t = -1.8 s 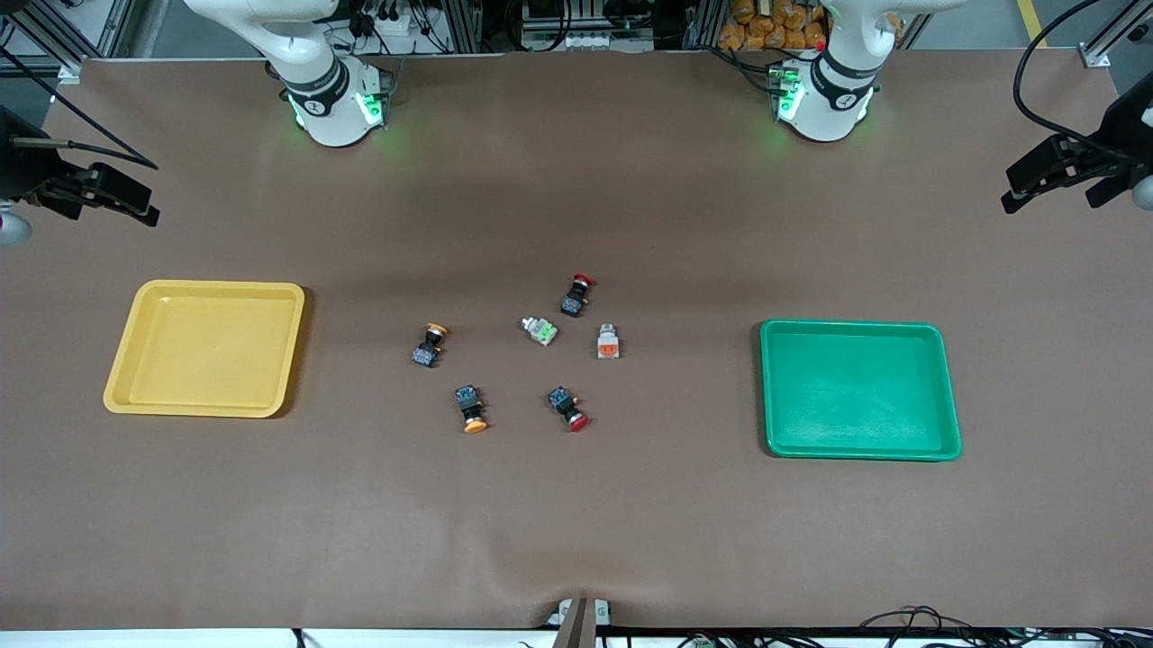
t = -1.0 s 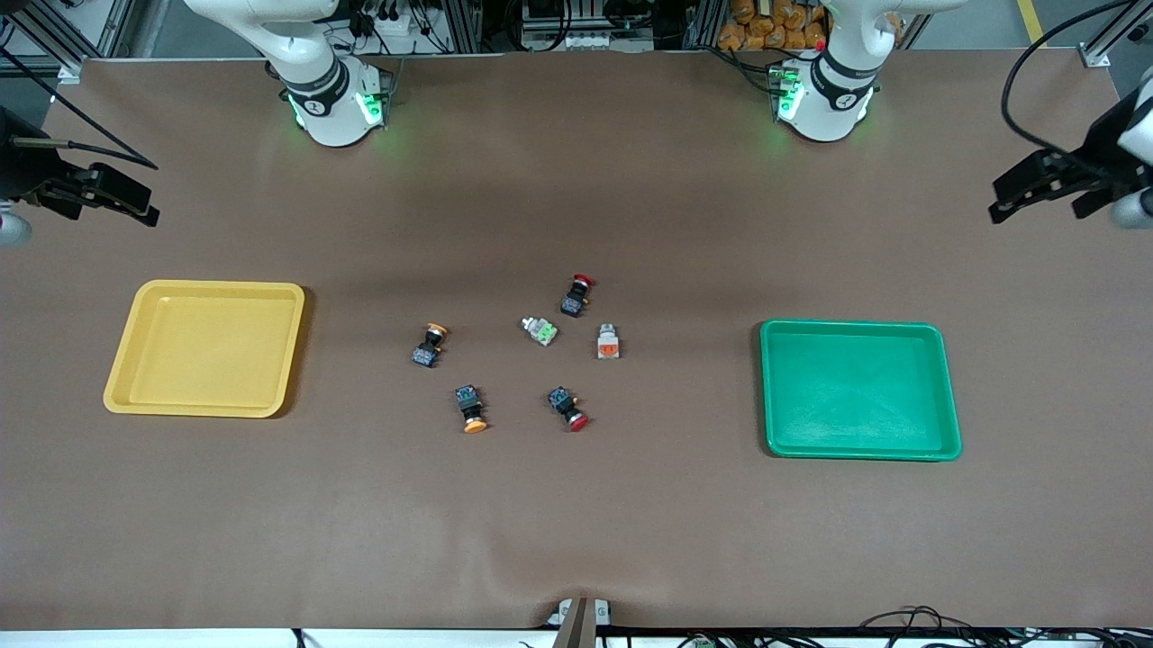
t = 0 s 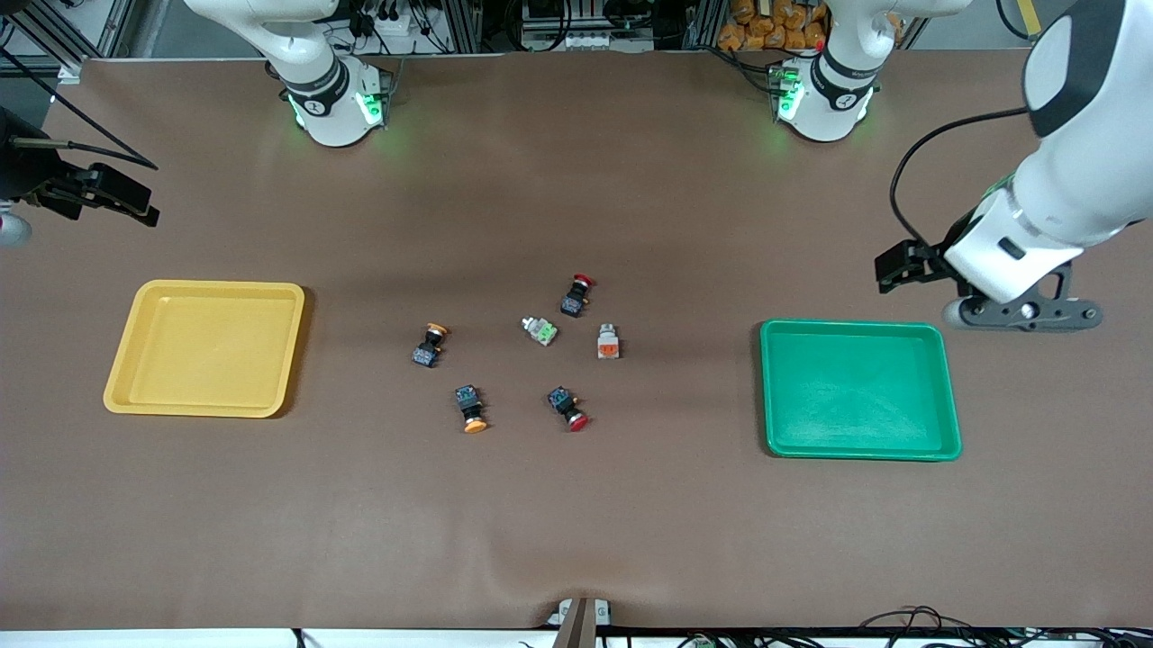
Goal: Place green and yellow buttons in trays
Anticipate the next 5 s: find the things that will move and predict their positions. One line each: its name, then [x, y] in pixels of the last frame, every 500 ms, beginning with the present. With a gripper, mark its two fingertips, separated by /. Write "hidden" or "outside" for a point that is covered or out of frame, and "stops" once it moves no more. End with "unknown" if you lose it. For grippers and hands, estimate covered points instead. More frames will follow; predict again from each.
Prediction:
white switch with orange end: [607, 342] [607, 342] [607, 342] [607, 342] [607, 342] hidden hidden hidden [605, 344] hidden [805, 382]
robot's left gripper: [883, 288]/[955, 290] [844, 312]/[913, 314] [743, 341]/[805, 341] [668, 342]/[723, 335] [620, 354]/[671, 350] [588, 349]/[635, 349] [583, 352]/[628, 352] [590, 351]/[623, 351] [593, 348]/[613, 347] [627, 366]/[649, 363] [759, 393]/[783, 388]
robot's right gripper: [82, 213]/[153, 219] [83, 213]/[154, 219] [83, 214]/[154, 220] [84, 214]/[155, 220] [84, 214]/[155, 220] [84, 214]/[155, 220] [121, 238]/[188, 242] [195, 271]/[258, 270] [226, 305]/[285, 303] [280, 330]/[338, 332] [349, 339]/[400, 349]

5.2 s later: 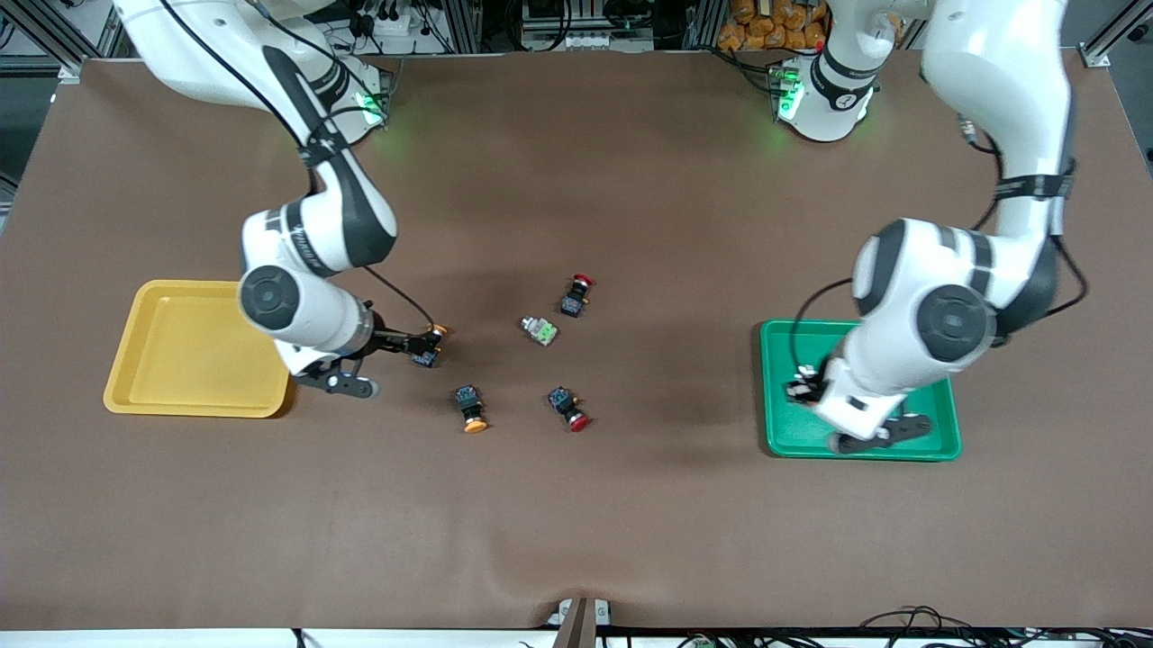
white switch with orange end: [805, 382] [875, 387] [877, 384] [860, 386] [850, 389] stops
black button with yellow cap: [429, 346] [429, 346] [429, 346] [421, 348] [393, 351] [267, 360] [178, 365] [172, 375] hidden hidden [171, 378]
robot's left gripper: [794, 399]/[817, 393] [866, 405]/[888, 398] [864, 399]/[884, 392] [851, 399]/[883, 391] [861, 401]/[912, 390] [917, 387]/[977, 373] [980, 341]/[1052, 328] [977, 332]/[1050, 321] [826, 335]/[893, 328] [664, 336]/[719, 317] [579, 345]/[617, 313]
robot's right gripper: [367, 339]/[415, 349] [411, 336]/[455, 345] [419, 342]/[457, 352] [424, 349]/[443, 354] [388, 354]/[407, 360] [264, 364]/[285, 367] [176, 371]/[198, 369] [122, 364]/[170, 353] [174, 386]/[228, 362] [307, 420]/[354, 390] [414, 437]/[461, 416]

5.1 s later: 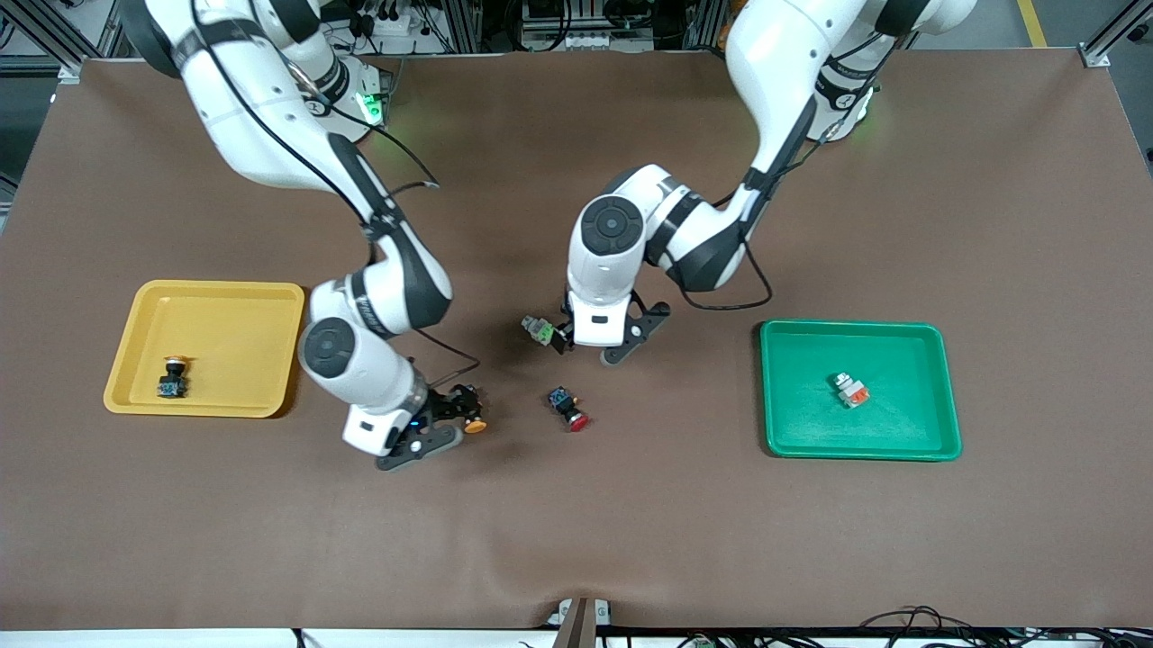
white switch with green end: [539, 329] [539, 329] [539, 329] [539, 329] [537, 334] [551, 345] [665, 394] [809, 412] [882, 394] stops
black button with yellow cap: [470, 409] [470, 409] [470, 409] [452, 414] [349, 401] [240, 385] stops
robot's left gripper: [572, 346]/[608, 313] [545, 342]/[572, 305] [533, 346]/[556, 309] [530, 345]/[548, 315] [533, 343]/[546, 320] [538, 355]/[548, 339] [647, 408]/[660, 390] [805, 427]/[823, 411] [881, 409]/[902, 399] [898, 392]/[918, 385] [887, 397]/[920, 385]
robot's right gripper: [423, 439]/[470, 418] [437, 431]/[482, 417] [449, 422]/[493, 409] [456, 425]/[473, 421] [343, 434]/[361, 430] [224, 391]/[240, 391] [204, 381]/[236, 379] [180, 362]/[229, 354] [138, 276]/[195, 273] [85, 229]/[152, 228] [69, 229]/[139, 230]

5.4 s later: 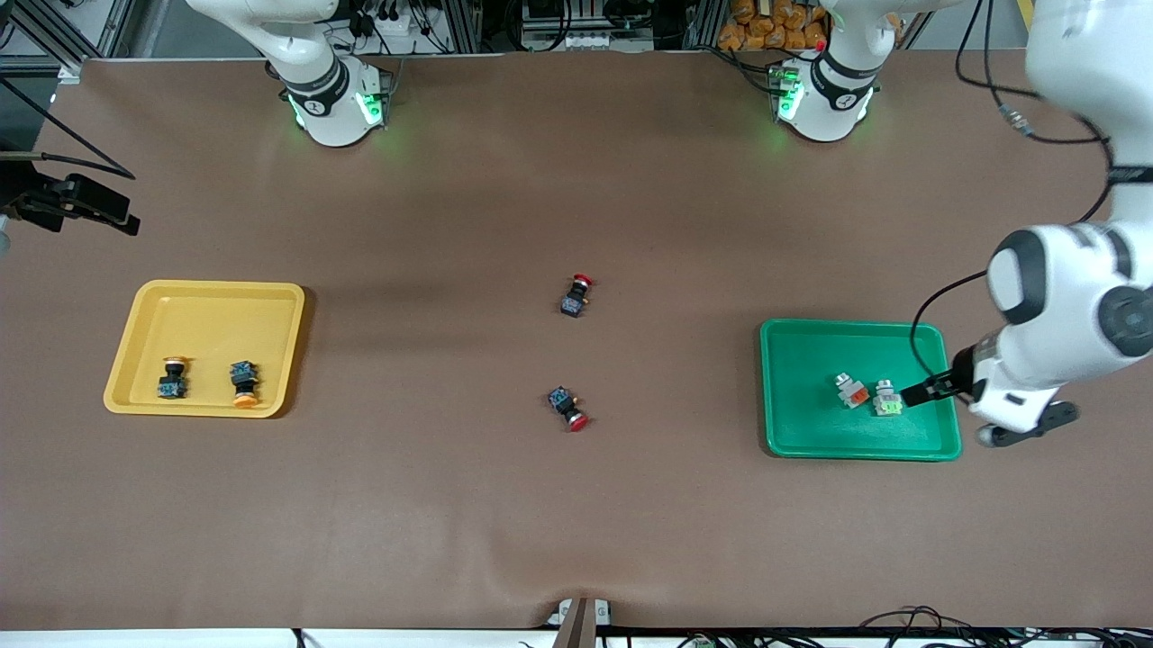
robot's left gripper: [909, 399]/[957, 381] [985, 371]/[1044, 351] [1036, 307]/[1104, 287] [1040, 261]/[1115, 245] [1025, 215]/[1103, 206] [1022, 213]/[1100, 204] [1013, 217]/[1091, 209] [1008, 222]/[1085, 214] [998, 236]/[1075, 229] [996, 239]/[1072, 232] [1008, 239]/[1084, 231]
robot's right gripper: [64, 225]/[135, 228] [63, 221]/[133, 225] [57, 205]/[128, 209] [63, 203]/[133, 206] [68, 210]/[139, 213] [68, 210]/[139, 213] [82, 212]/[150, 212] stops

